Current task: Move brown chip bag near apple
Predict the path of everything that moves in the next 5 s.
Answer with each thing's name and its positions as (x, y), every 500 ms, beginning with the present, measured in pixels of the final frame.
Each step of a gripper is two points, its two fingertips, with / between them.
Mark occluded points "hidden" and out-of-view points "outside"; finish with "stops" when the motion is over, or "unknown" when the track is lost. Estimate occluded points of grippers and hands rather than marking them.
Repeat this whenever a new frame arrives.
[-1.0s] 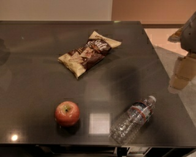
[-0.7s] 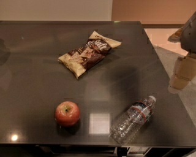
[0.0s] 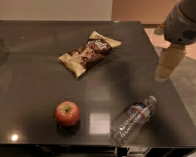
robot gripper: (160, 80)/(155, 32) (147, 71)/(142, 28) (136, 63)/(131, 24) (127, 59)/(121, 23) (120, 56)/(113, 23) (114, 55)/(108, 25) (108, 55)/(103, 30) (103, 54)/(99, 35) (100, 52)/(97, 41) (98, 48)/(97, 42) (98, 47)/(96, 43)

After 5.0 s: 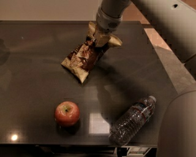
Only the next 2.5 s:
brown chip bag: (90, 53) (88, 59) (85, 65) (85, 67) stops
robot gripper: (98, 47)/(96, 43) (96, 52)/(94, 48) (93, 58)/(92, 53) (93, 60)/(92, 55) stops

